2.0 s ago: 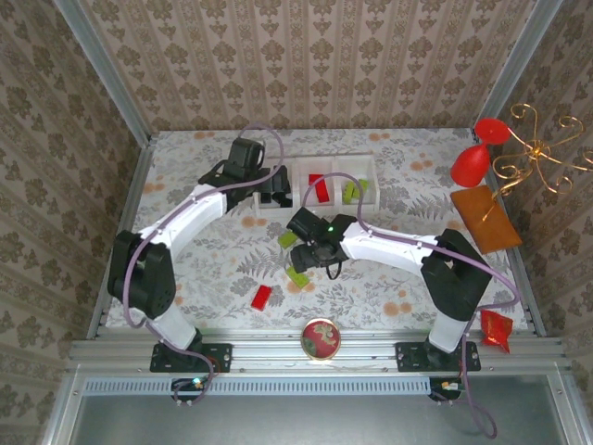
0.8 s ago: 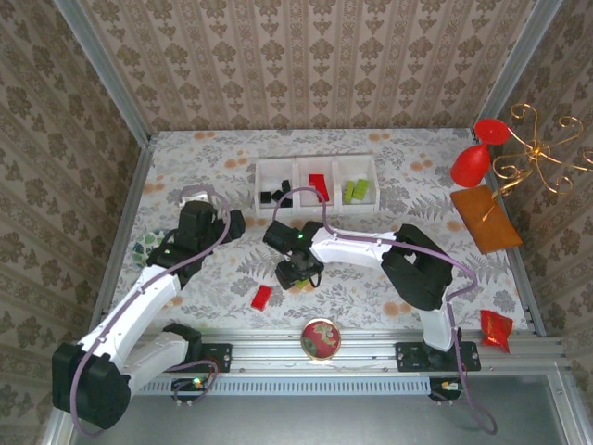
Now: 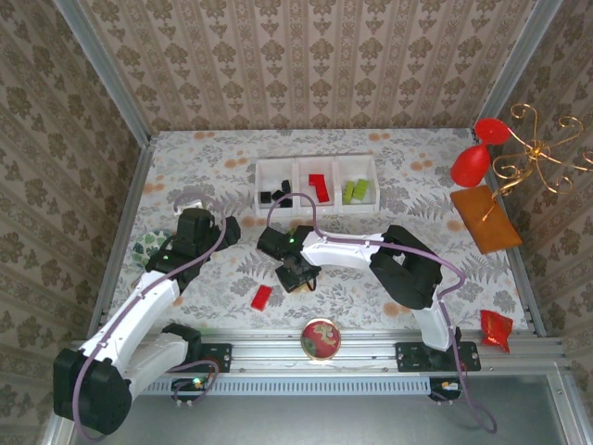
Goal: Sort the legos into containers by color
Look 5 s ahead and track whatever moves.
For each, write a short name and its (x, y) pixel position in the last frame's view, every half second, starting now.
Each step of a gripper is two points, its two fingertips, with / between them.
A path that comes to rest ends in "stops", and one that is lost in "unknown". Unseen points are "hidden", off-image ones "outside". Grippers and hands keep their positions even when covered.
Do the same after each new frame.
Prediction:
lime green lego brick: (297, 278) (297, 278) hidden hidden hidden hidden (363, 193) stops
robot's left gripper: (198, 235)/(229, 224) (197, 235)/(229, 224) (198, 237)/(229, 226) (204, 240)/(235, 230) (222, 246)/(254, 242) (225, 259)/(258, 257) (229, 264)/(262, 265) (237, 277)/(265, 282) (248, 291)/(269, 297) (254, 295)/(267, 299) (258, 293)/(267, 296)
robot's right gripper: (292, 285)/(305, 277) (295, 282)/(304, 276) (317, 249)/(326, 246) (355, 212)/(366, 212) (364, 191)/(374, 191) (357, 188)/(370, 187) (357, 186)/(375, 185) (364, 188)/(395, 190) (371, 199)/(403, 203) stops

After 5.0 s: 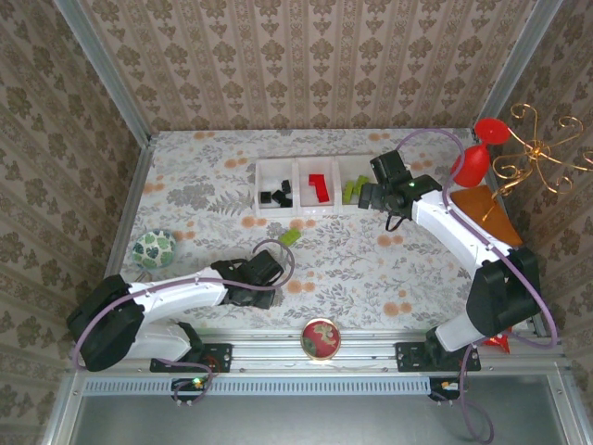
red lego brick: hidden hidden hidden (290, 200) (300, 181) hidden hidden hidden hidden (311, 197) (311, 197)
robot's left gripper: (258, 293)/(267, 296) (260, 287)/(269, 290) (271, 249)/(280, 251) (283, 199)/(292, 201) (296, 179)/(305, 181) (306, 177)/(314, 180) (307, 177)/(317, 181) (303, 174)/(317, 179) (279, 173)/(303, 180) (229, 202)/(263, 203) (205, 225)/(238, 221)
robot's right gripper: (370, 199)/(404, 205) (371, 199)/(405, 206) (374, 208)/(408, 216) (376, 209)/(409, 219) (376, 213)/(409, 223) (375, 213)/(408, 222) (373, 213)/(406, 222) (372, 213)/(405, 223) (358, 220)/(391, 225) (315, 232)/(348, 231) (288, 238)/(320, 235)

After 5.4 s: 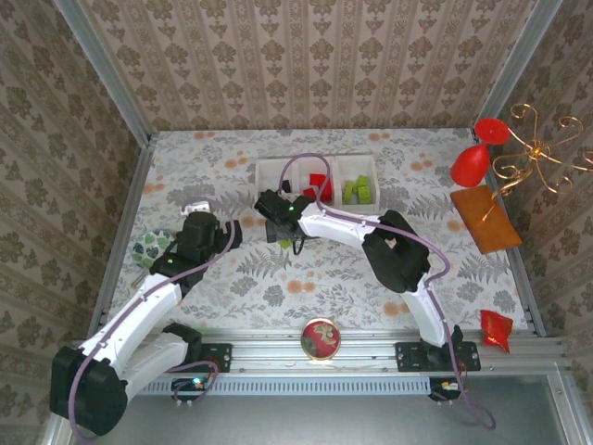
lime green lego brick: (289, 238) hidden hidden hidden hidden hidden hidden hidden (354, 192) stops
robot's right gripper: (280, 232)/(311, 229) (284, 234)/(314, 230) (295, 241)/(312, 238) (297, 241)/(306, 240) (308, 238)/(317, 237) (339, 217)/(349, 218) (363, 192)/(373, 192) (354, 181)/(364, 180) (352, 178)/(364, 177) (350, 178)/(367, 177) (359, 178)/(382, 178)

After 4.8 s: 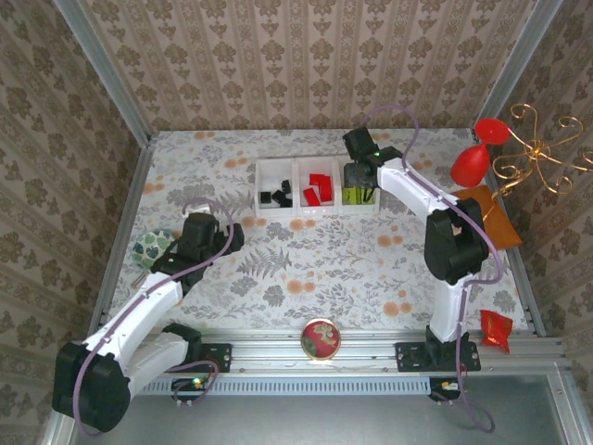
robot's left gripper: (201, 237)/(234, 230) (194, 236)/(227, 227) (177, 231)/(212, 222) (163, 227)/(197, 218) (168, 220)/(201, 216) (179, 216)/(210, 215) (186, 207)/(217, 210) stops
robot's right gripper: (354, 179)/(375, 178) (370, 189)/(399, 190) (397, 206)/(434, 212) (411, 213)/(448, 222) (413, 217)/(449, 225) (412, 213)/(448, 218) (408, 207)/(442, 211) (400, 208)/(432, 210) (396, 203)/(428, 203) stops

